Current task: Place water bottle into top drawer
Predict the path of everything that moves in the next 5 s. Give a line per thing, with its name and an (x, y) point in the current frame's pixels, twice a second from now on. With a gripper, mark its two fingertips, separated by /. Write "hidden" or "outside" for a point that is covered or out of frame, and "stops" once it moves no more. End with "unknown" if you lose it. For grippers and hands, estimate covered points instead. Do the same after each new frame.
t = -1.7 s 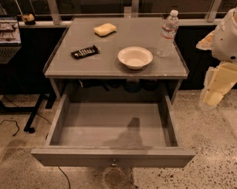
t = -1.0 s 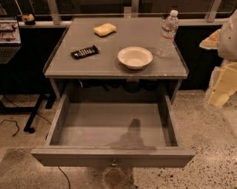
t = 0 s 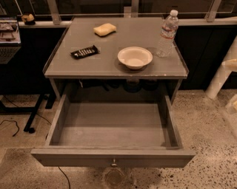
robot gripper with yellow fingers: (228, 110)/(223, 64) (225, 107)/(219, 64) (217, 100)/(212, 61) (207, 87)/(203, 54) (203, 73)/(203, 41) (201, 65)/(204, 33) (197, 62)/(199, 33) (194, 59)/(196, 31) (191, 54)/(197, 27) (187, 50)/(195, 24) (179, 48)/(188, 23)

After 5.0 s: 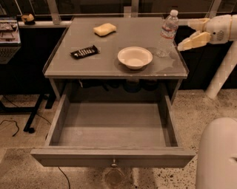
robot gripper with yellow fingers: (179, 48)/(188, 23) (176, 45)/(188, 21) (173, 43)/(187, 19) (170, 39)/(187, 16) (168, 37)/(187, 15) (166, 39)/(184, 17) (160, 43)/(177, 20) (161, 41)/(175, 21) (160, 36)/(168, 24) (160, 35)/(167, 25) (160, 34)/(166, 25)

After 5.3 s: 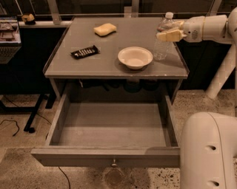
clear plastic water bottle: (164, 37) (170, 35) (178, 35) (191, 37) (201, 37) (205, 36) (199, 38) (204, 38) (214, 37) (207, 51) (198, 61)
robot gripper with yellow fingers: (157, 36)/(164, 27) (164, 34)/(171, 24) (173, 34)/(180, 24) (186, 36)/(193, 25) (196, 35)/(204, 24) (201, 35)/(209, 24) (195, 36)/(202, 26) (202, 35)/(209, 25) (215, 34)/(221, 24) (205, 48)/(212, 39) (193, 59)/(201, 49)

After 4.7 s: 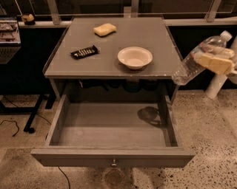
clear plastic water bottle: (200, 59) (196, 63) (185, 72) (172, 84) (161, 93) (155, 96) (151, 100) (150, 104) (150, 106) (150, 108) (151, 109)
robot gripper with yellow fingers: (196, 57)/(204, 47) (192, 60)/(199, 51) (182, 70)/(189, 60) (169, 82)/(177, 72) (157, 92)/(166, 82) (150, 96)/(159, 85) (146, 100)/(155, 90) (145, 104)/(153, 94) (145, 107)/(153, 96) (145, 108)/(153, 98) (145, 109)/(153, 99)

